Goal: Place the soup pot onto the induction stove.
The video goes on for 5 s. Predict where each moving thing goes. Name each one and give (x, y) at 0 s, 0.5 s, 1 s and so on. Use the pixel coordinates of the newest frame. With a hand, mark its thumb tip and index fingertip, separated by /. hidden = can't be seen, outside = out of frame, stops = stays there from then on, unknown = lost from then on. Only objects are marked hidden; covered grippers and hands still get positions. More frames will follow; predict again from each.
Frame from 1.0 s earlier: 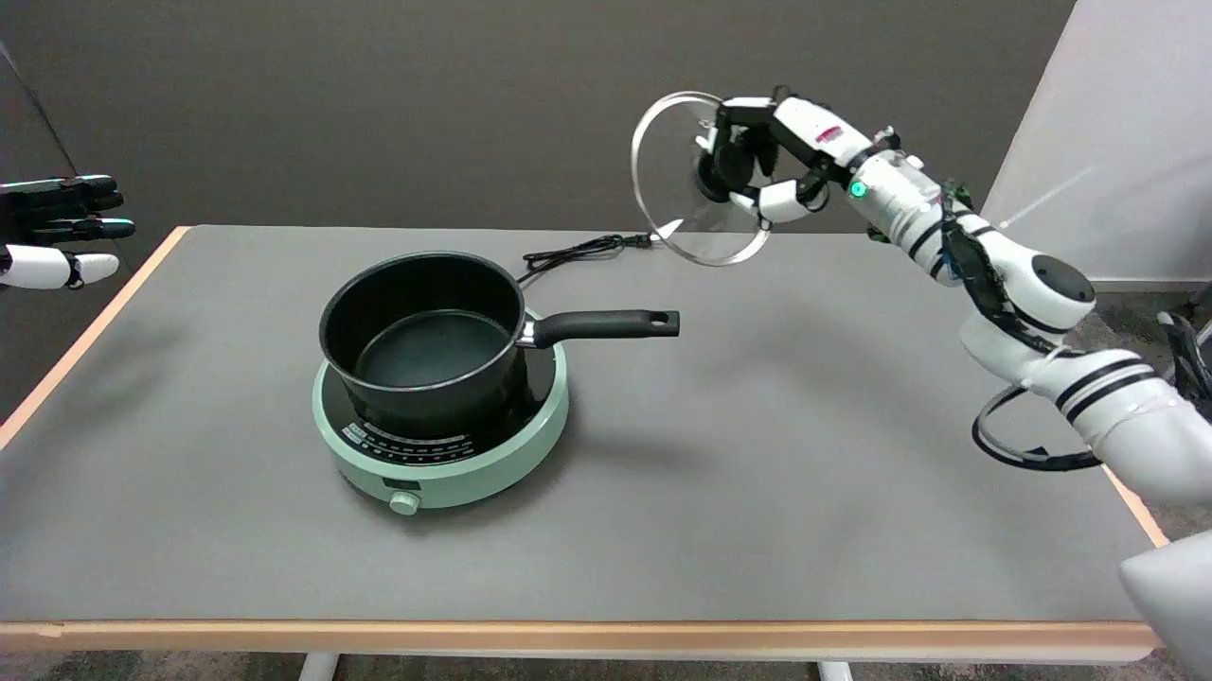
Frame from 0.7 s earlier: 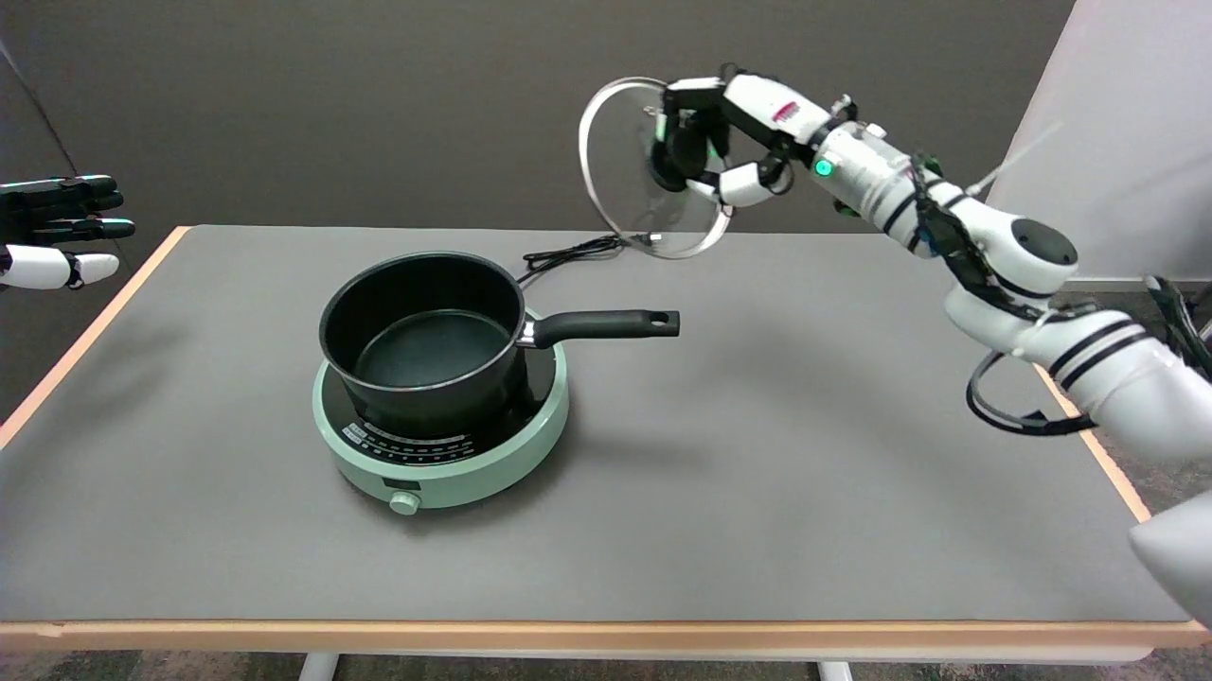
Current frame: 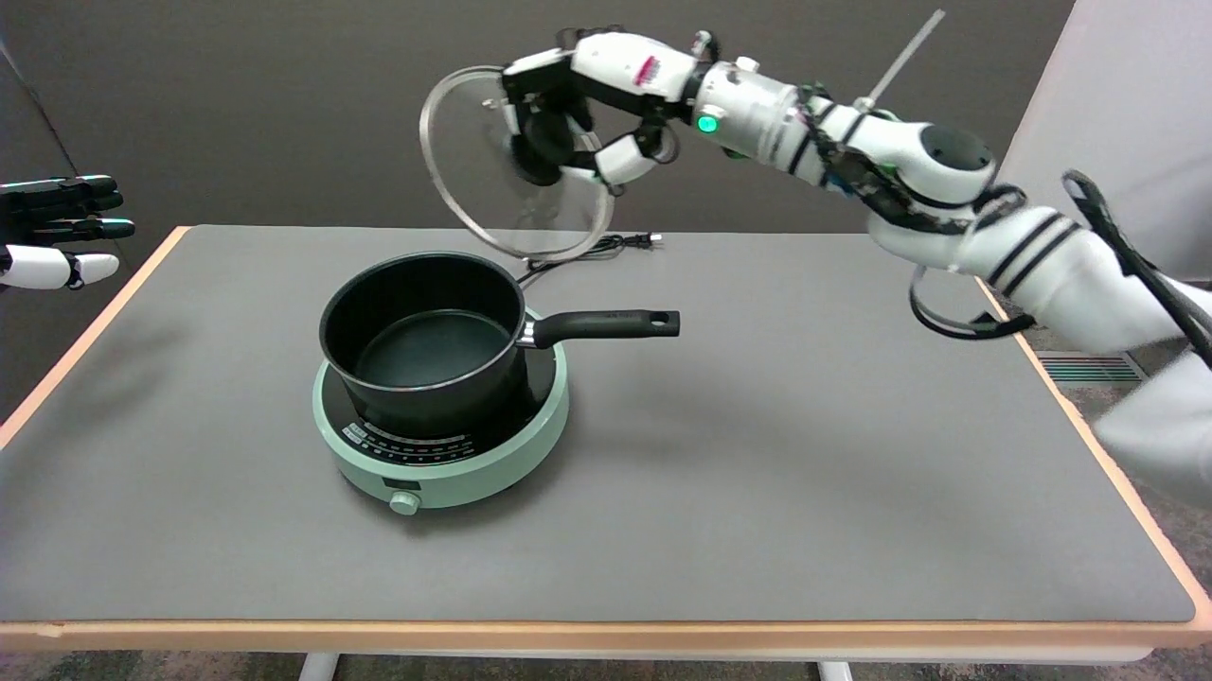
glass pot lid with black knob: (517, 165) (437, 180) (409, 187) (399, 209) (394, 252) (398, 287) (401, 312) (411, 325) (419, 325) stops
right robot hand: (564, 168)/(515, 134) (489, 170)/(428, 148) (462, 172)/(398, 155) (448, 183)/(381, 174) (436, 216)/(369, 216) (427, 247)/(368, 251) (424, 272)/(369, 276) (430, 282)/(379, 289) (437, 282)/(388, 291) stops

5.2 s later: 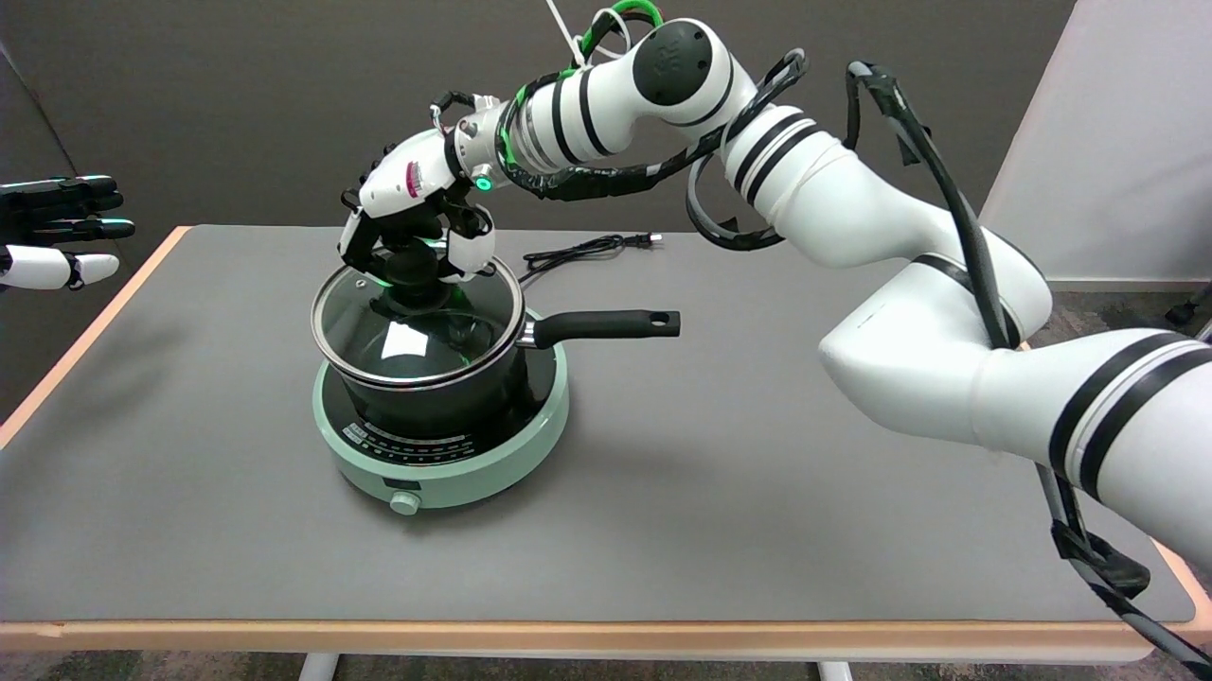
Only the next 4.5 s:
right robot hand: (439, 274)/(388, 282) (441, 277)/(389, 286) (441, 279)/(390, 289) (447, 282)/(384, 284) (455, 284)/(375, 274) (464, 287)/(365, 265) (501, 253)/(422, 209) (545, 211)/(494, 142) (628, 170)/(611, 85) (740, 140)/(757, 51)

